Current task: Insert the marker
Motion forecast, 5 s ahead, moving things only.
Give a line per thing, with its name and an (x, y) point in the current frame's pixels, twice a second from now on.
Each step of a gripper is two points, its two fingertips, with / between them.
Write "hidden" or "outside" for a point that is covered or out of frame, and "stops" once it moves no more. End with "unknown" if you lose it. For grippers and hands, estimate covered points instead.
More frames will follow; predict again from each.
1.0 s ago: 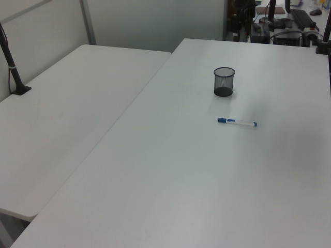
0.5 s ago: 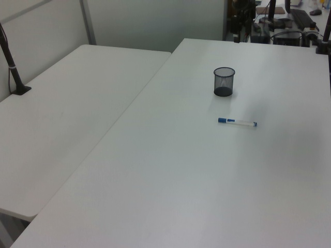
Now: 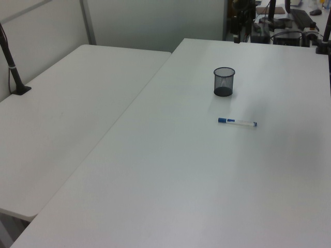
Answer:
blue and white marker: (237, 122) (237, 122) (237, 122) (237, 122) (237, 122) (237, 122) (237, 122) (237, 122) (237, 122) (237, 122) (232, 113)
gripper: (248, 34)/(237, 43) (249, 39)/(239, 48) (251, 39)/(241, 49) (250, 40)/(240, 50) (246, 49)/(237, 58) (232, 70)/(224, 81) (226, 91)/(220, 101) (229, 113)/(227, 120) (227, 118)/(226, 124) (226, 121)/(225, 124) (223, 115)/(222, 117)

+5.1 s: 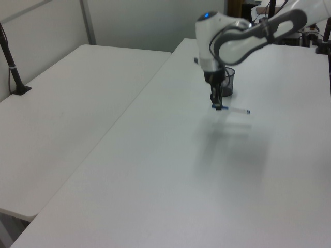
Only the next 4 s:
blue and white marker: (231, 109) (220, 62) (217, 43) (215, 51) (220, 64) (223, 77) stops
gripper: (220, 107)/(219, 110) (211, 56)/(209, 57) (210, 34)/(208, 36) (210, 44)/(208, 45) (214, 54)/(212, 56) (219, 57)/(211, 62) (229, 49)/(219, 56) (242, 39)/(234, 46) (247, 38)/(239, 46)

